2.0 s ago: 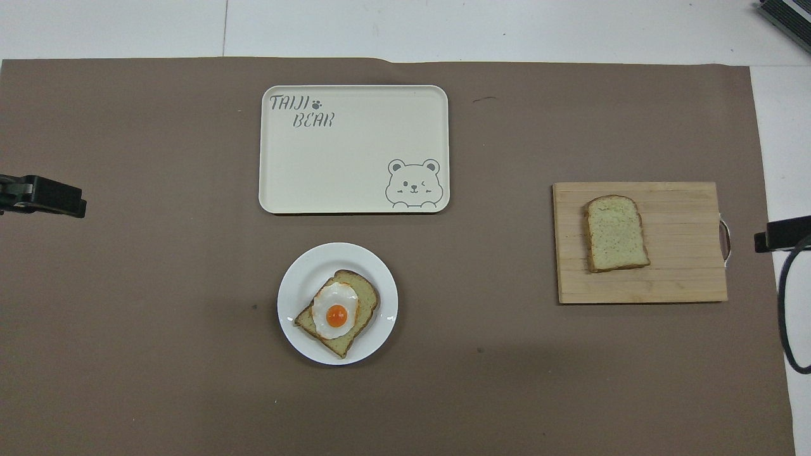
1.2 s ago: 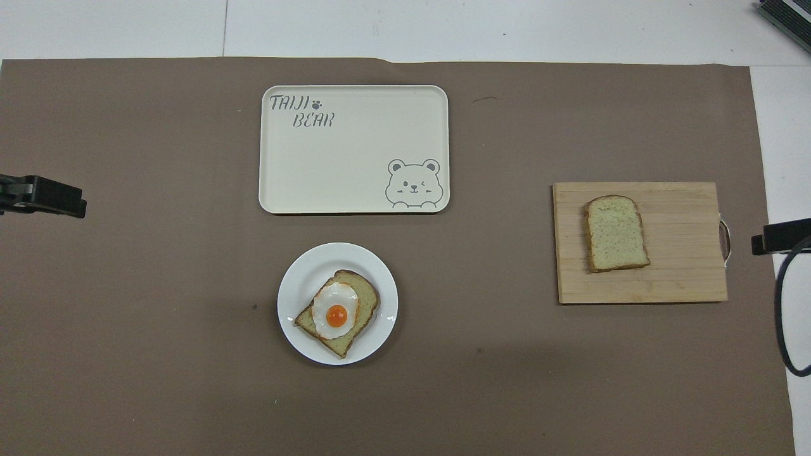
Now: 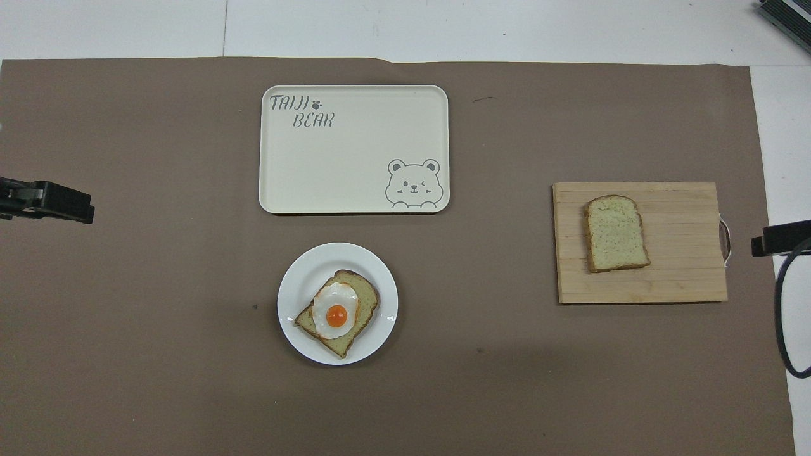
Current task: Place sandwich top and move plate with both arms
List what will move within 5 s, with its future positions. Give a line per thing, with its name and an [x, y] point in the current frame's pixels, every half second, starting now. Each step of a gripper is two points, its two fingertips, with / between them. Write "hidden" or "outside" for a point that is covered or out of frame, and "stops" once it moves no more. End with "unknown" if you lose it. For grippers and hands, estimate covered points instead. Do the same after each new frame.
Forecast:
robot's right gripper: outside/[759, 247] outside/[759, 247] outside/[757, 248] outside/[756, 249] outside/[741, 241] [771, 214]/[707, 217] [718, 184]/[663, 188] [687, 181]/[639, 189] [671, 185]/[629, 194] [655, 195]/[618, 204] [649, 205]/[612, 214]

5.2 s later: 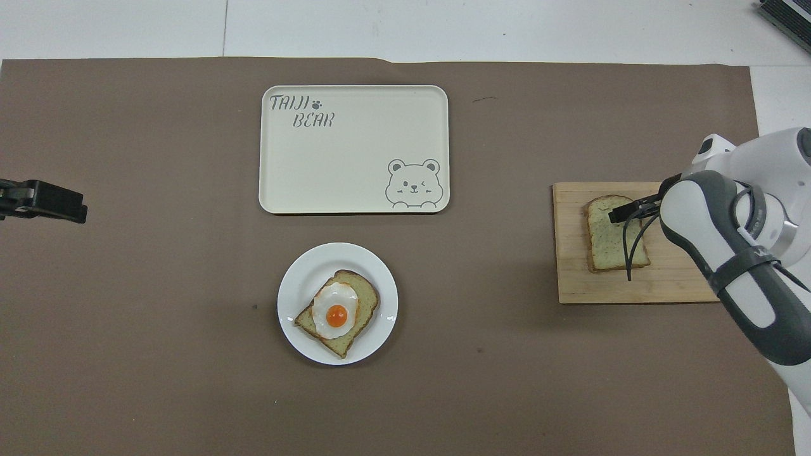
plain bread slice: [616, 234] [616, 234] [613, 234] [613, 234] [613, 232] [610, 236] [602, 246] [553, 254] [503, 264] [454, 288] [410, 302]
robot's left gripper: [70, 215]/outside [70, 215]/outside [70, 215]/outside [70, 215]/outside [70, 215]/outside [70, 215]/outside [70, 215]/outside [51, 214]/outside stops
robot's right gripper: [649, 207]/[612, 217] [640, 209]/[615, 216] [631, 210]/[626, 212] [629, 211]/[627, 211] [629, 209]/[627, 209] [640, 209]/[638, 209] [625, 220]/[623, 221] [570, 226]/[568, 226] [527, 240]/[524, 240] [477, 262]/[475, 262] [437, 276]/[434, 276]

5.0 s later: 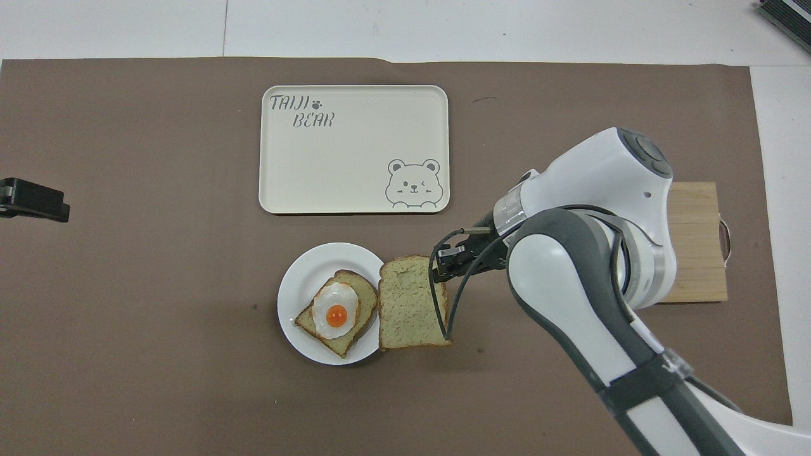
plain bread slice: [413, 303] [369, 298] [342, 300] stops
robot's right gripper: [440, 276]/[437, 276] [399, 274]/[396, 273] [367, 278]/[364, 278] [363, 276]/[360, 276] [359, 282]/[357, 283] [361, 282]/[359, 282] [376, 281]/[354, 281] [437, 240]/[394, 243] [519, 201]/[472, 203] [582, 198]/[529, 199] [659, 213]/[597, 210]

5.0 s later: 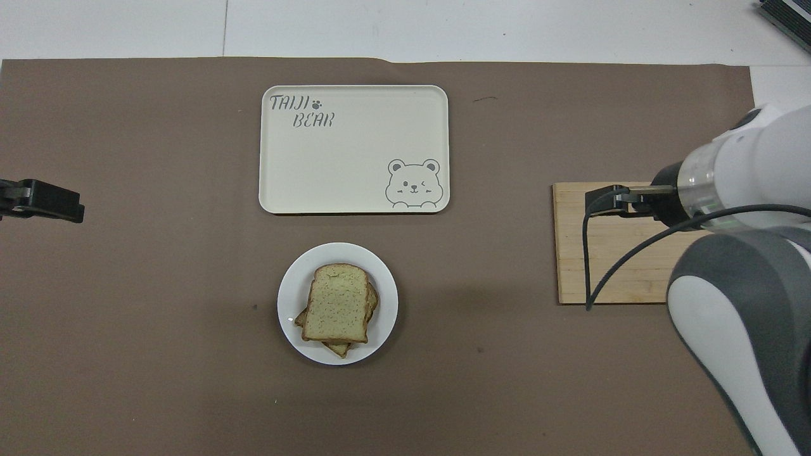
robot's left gripper: [67, 215]/outside [99, 215]/[30, 213] [120, 236]/[65, 229] [156, 259]/[114, 254] [187, 272]/[161, 265] [223, 272]/[205, 269] [262, 277]/[248, 279] [286, 295]/[273, 296] [294, 298]/[286, 299] [290, 299]/[290, 299] [287, 299]/[286, 299]
robot's right gripper: [654, 212]/[593, 209] [716, 223]/[646, 218] [792, 229]/[716, 216] outside/[748, 231] outside/[741, 238] outside/[744, 248] stops

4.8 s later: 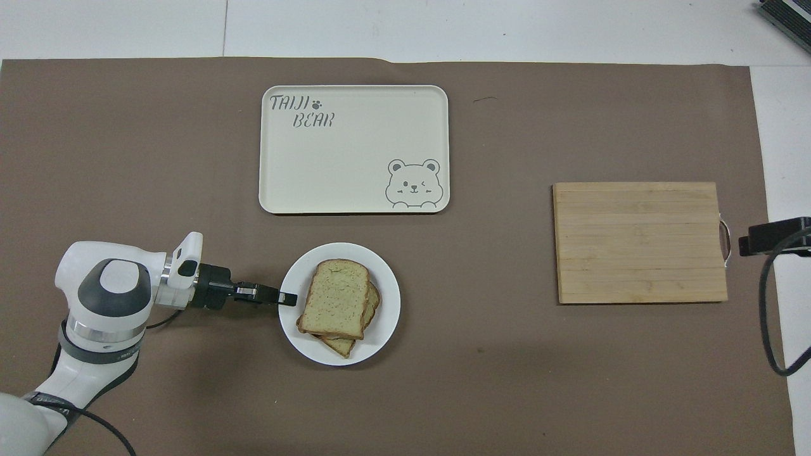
plain bread slice: [336, 299] [329, 279] [321, 238] [317, 187] [323, 155] [328, 144] [335, 140] stops
round white plate: [340, 304] [334, 285] [326, 244] [323, 194] [328, 162] [333, 151] [339, 147] stops
bread slice with fried egg: [340, 313] [335, 294] [330, 255] [327, 204] [333, 172] [337, 160] [343, 155] stops
robot's left gripper: [290, 300]/[289, 300] [282, 290]/[282, 290] [274, 247]/[273, 247] [267, 199]/[267, 199] [275, 165]/[274, 166] [282, 150]/[281, 151] [292, 155]/[291, 155] [296, 149]/[295, 150] [289, 130]/[280, 143] [253, 118]/[231, 133] [181, 114]/[137, 120]

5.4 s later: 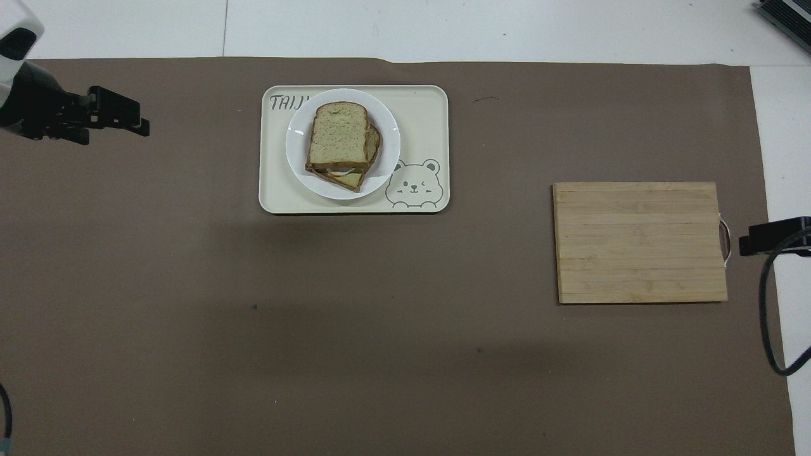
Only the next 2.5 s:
robot's left gripper: [136, 129]/[79, 138] [101, 177]/[33, 184] [92, 227]/[17, 228] [92, 239]/[18, 239] stops

